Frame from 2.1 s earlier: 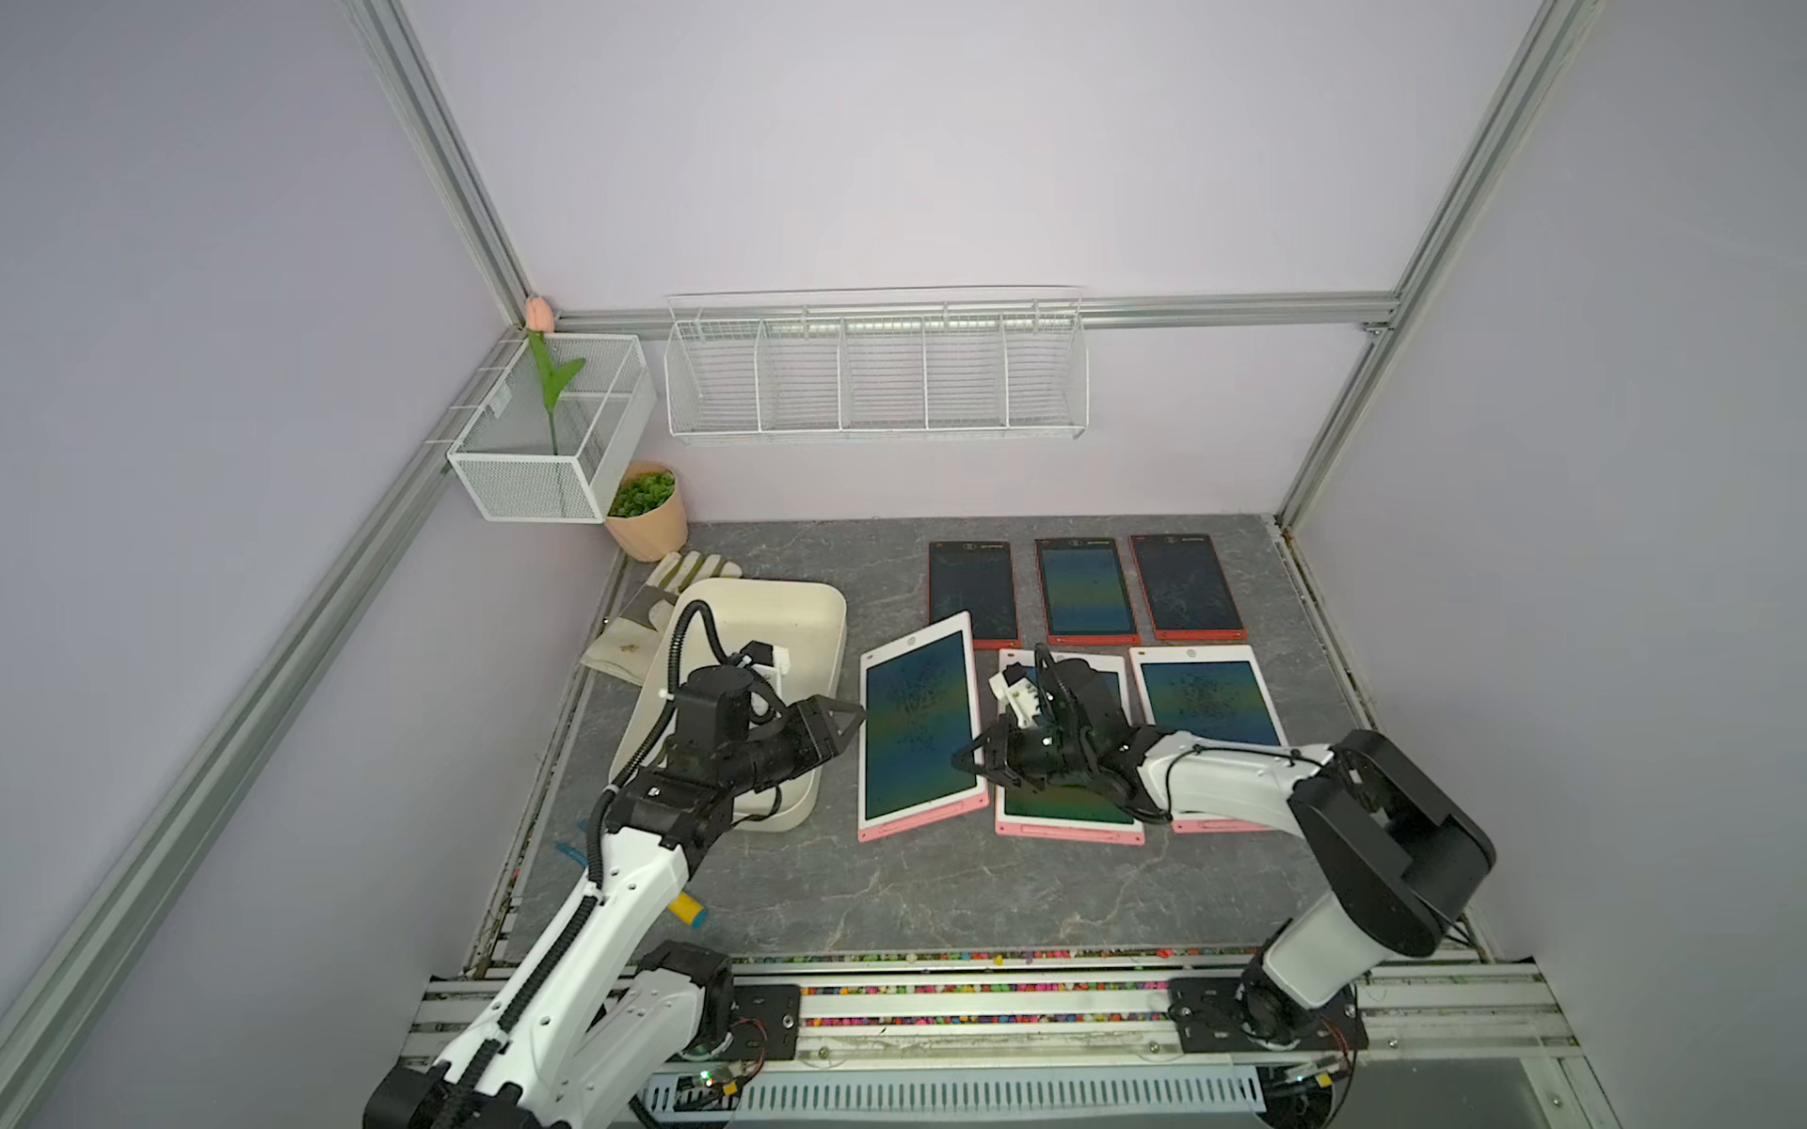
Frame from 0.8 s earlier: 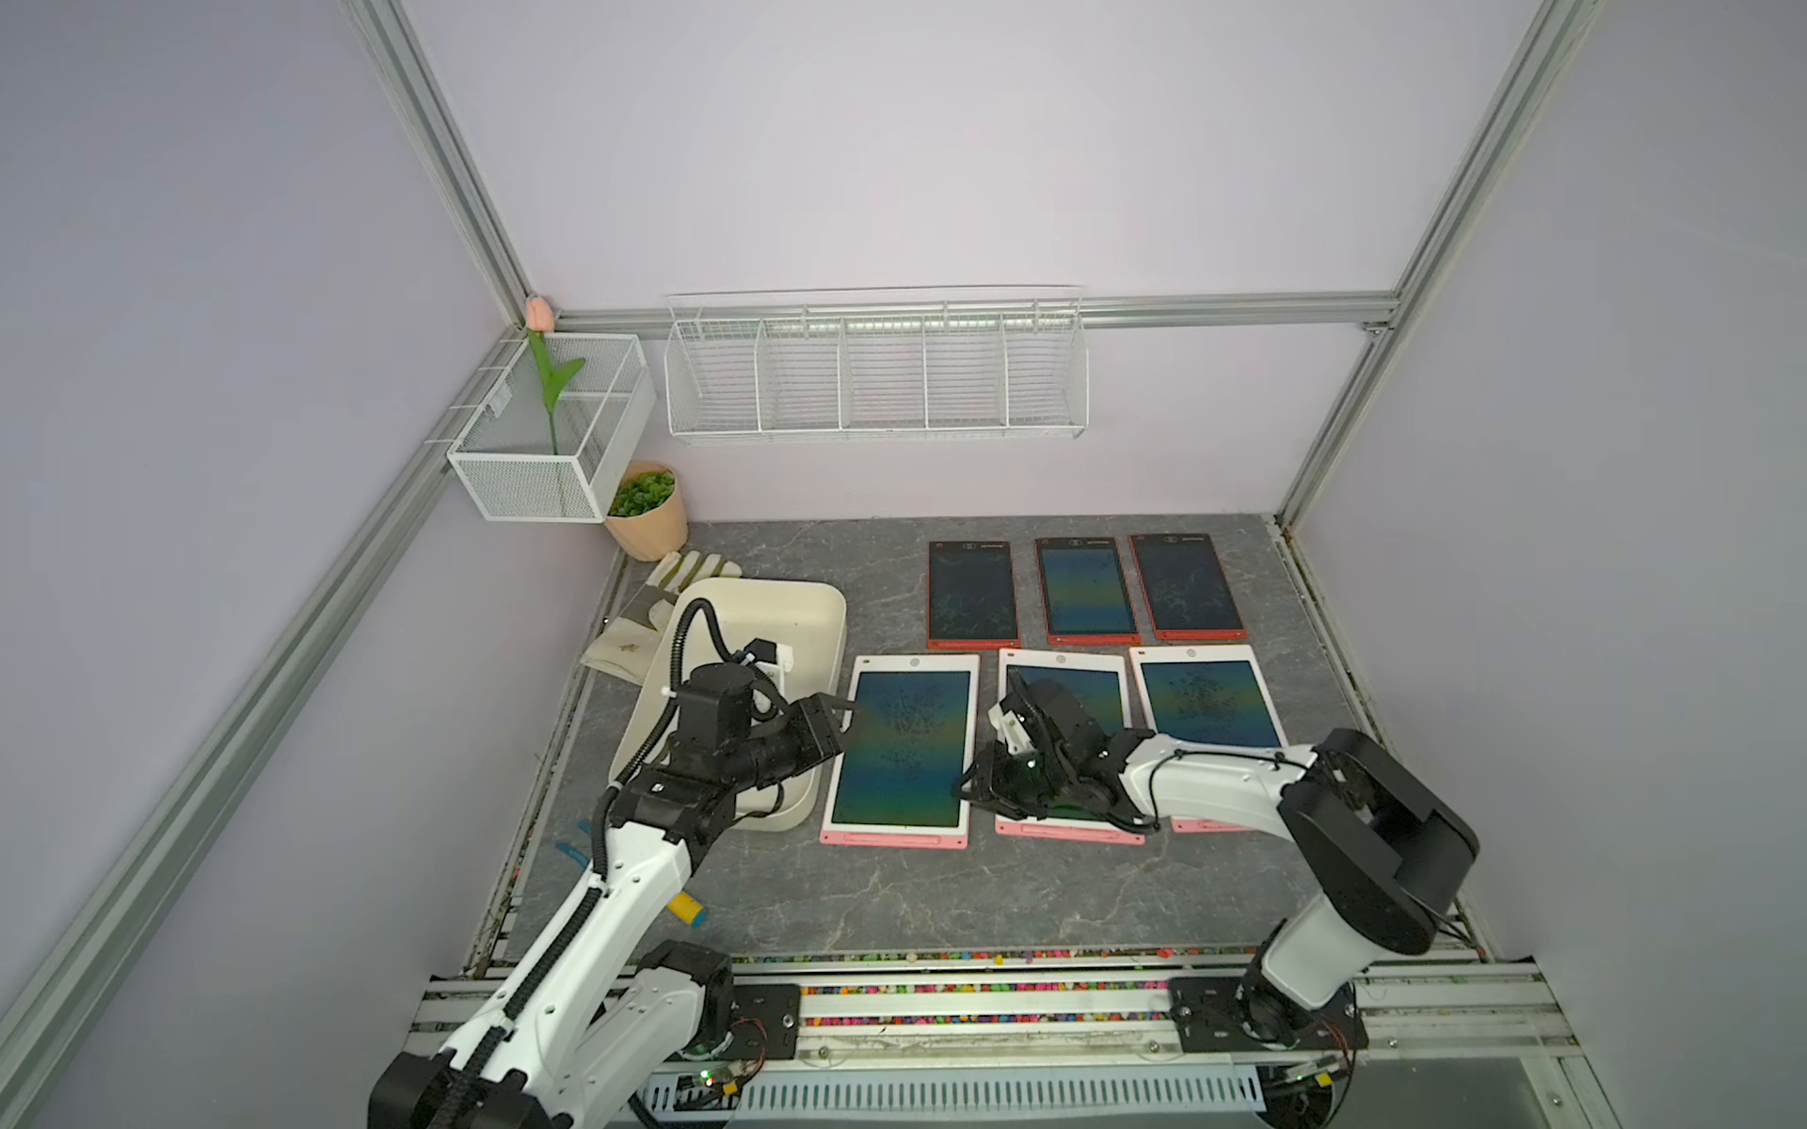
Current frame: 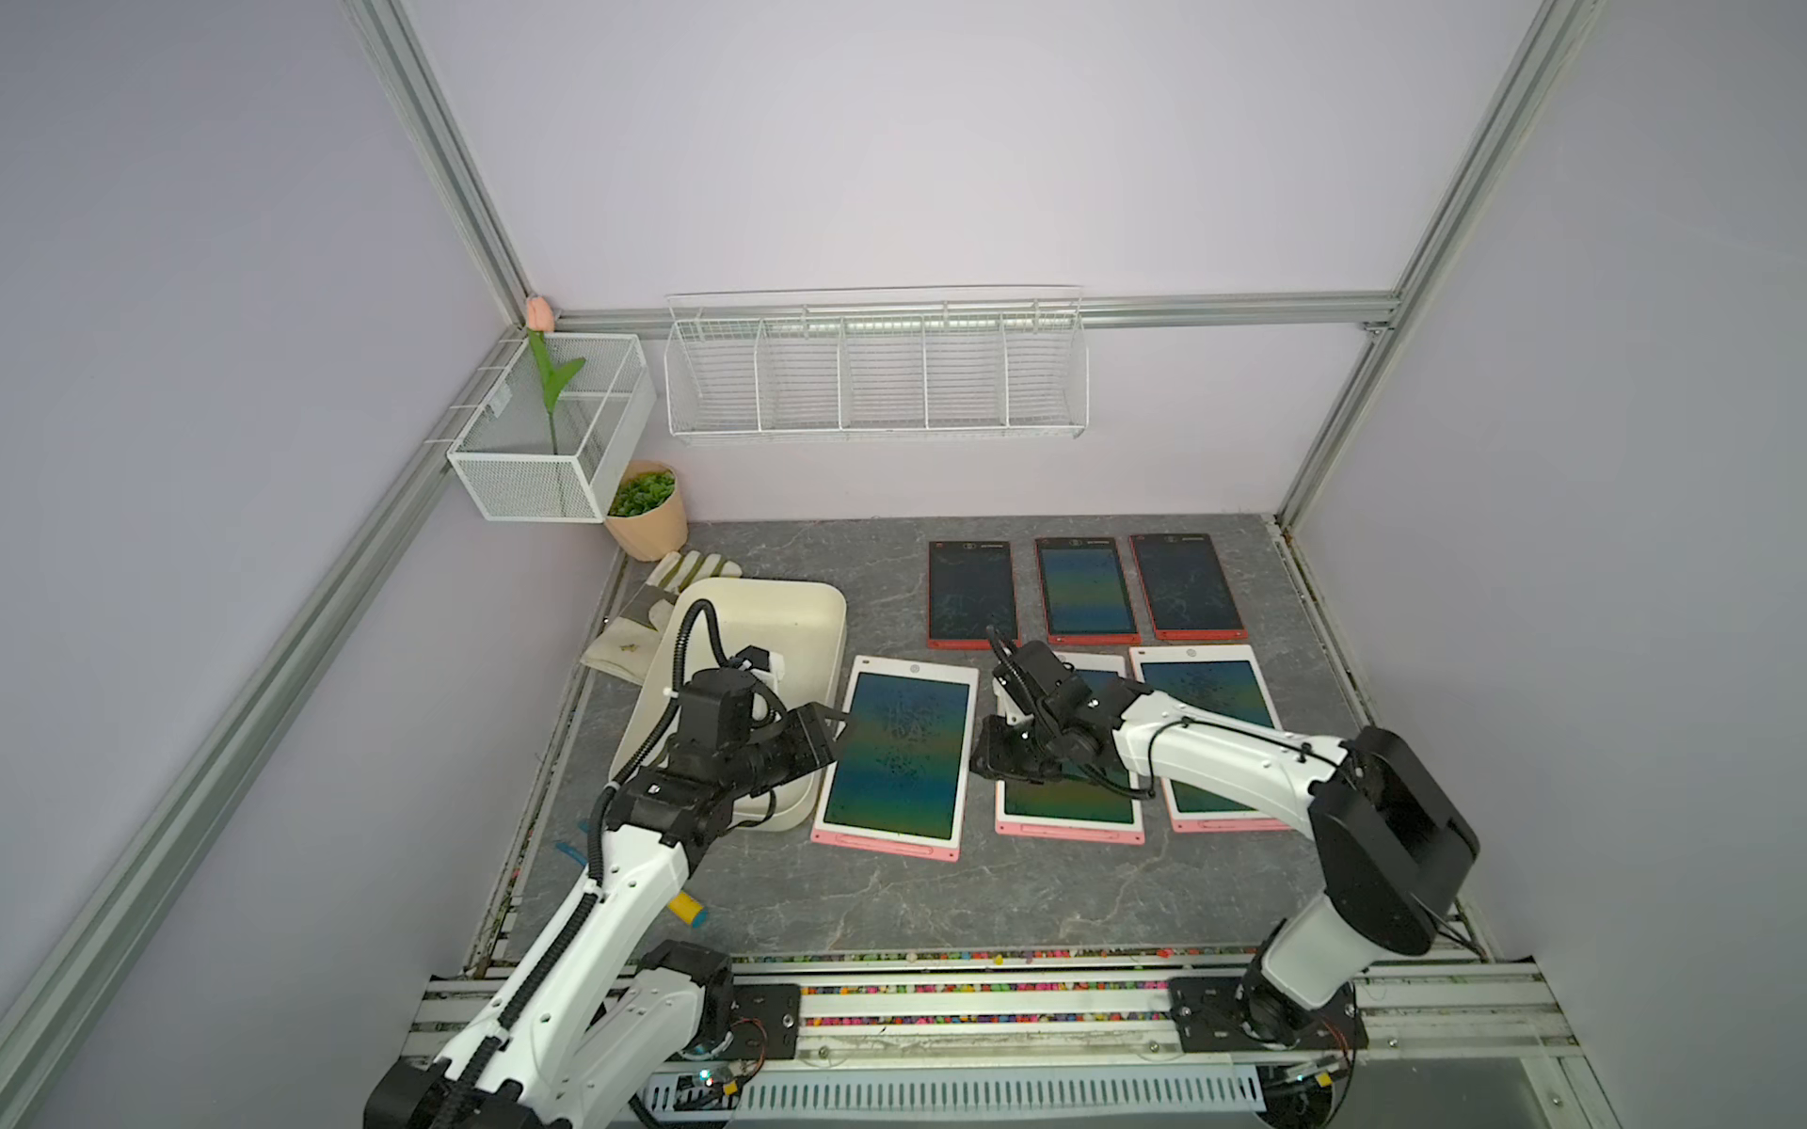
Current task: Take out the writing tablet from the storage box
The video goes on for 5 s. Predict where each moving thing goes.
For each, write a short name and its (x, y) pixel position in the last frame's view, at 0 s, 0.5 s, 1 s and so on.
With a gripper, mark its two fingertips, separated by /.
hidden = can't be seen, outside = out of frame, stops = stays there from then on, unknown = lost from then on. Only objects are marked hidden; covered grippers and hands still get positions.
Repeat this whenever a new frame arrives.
robot's left gripper: (824, 735)/(851, 721) (745, 692)/(792, 676) (670, 692)/(736, 670) (661, 687)/(727, 666) (682, 681)/(745, 667) stops
robot's right gripper: (971, 766)/(991, 770) (1033, 708)/(1081, 703) (1184, 674)/(1262, 686) (1206, 670)/(1279, 682) (1206, 684)/(1271, 695) (1193, 681)/(1256, 688) (1178, 667)/(1239, 670) stops

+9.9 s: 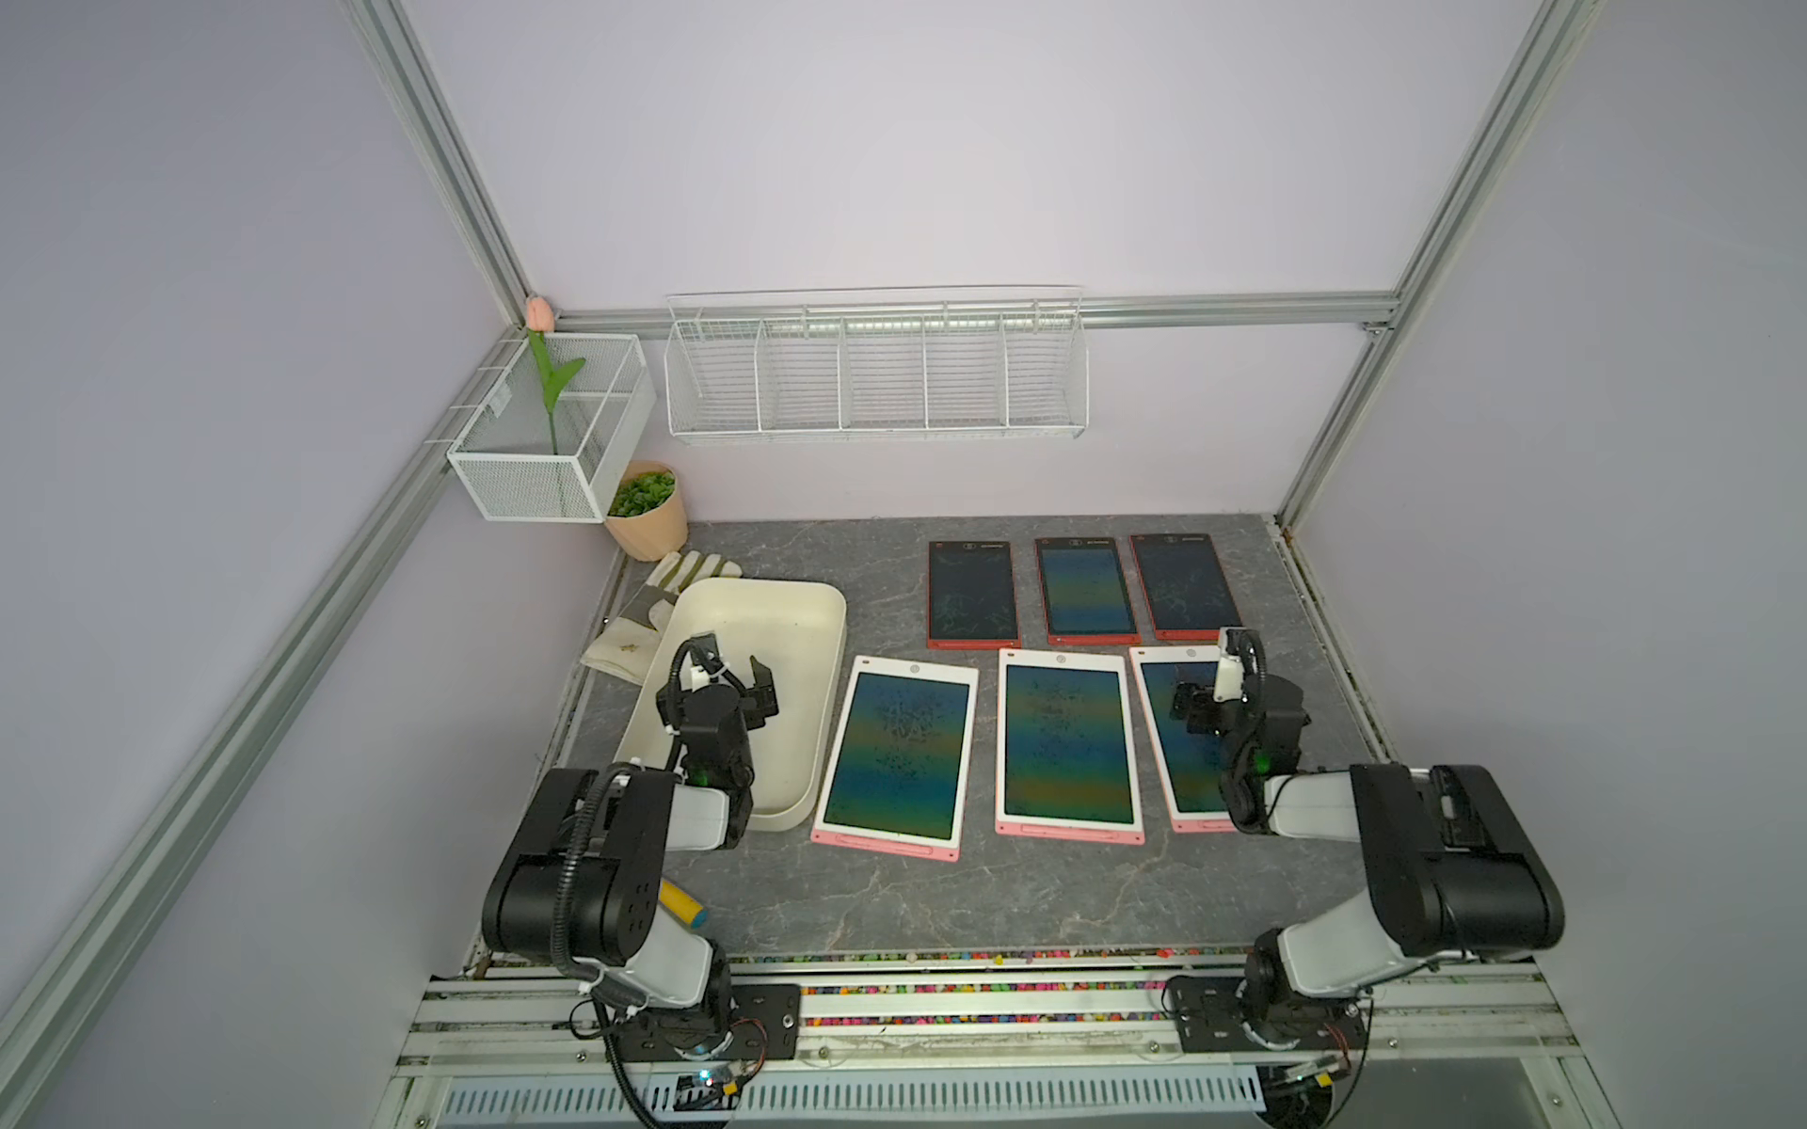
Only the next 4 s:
robot's left gripper: (681, 676)/(751, 662) (681, 676)/(751, 662) (681, 676)/(751, 662) (681, 676)/(751, 662) (681, 676)/(751, 662) (681, 676)/(751, 662) (682, 715)/(753, 702) (688, 692)/(760, 682) unknown

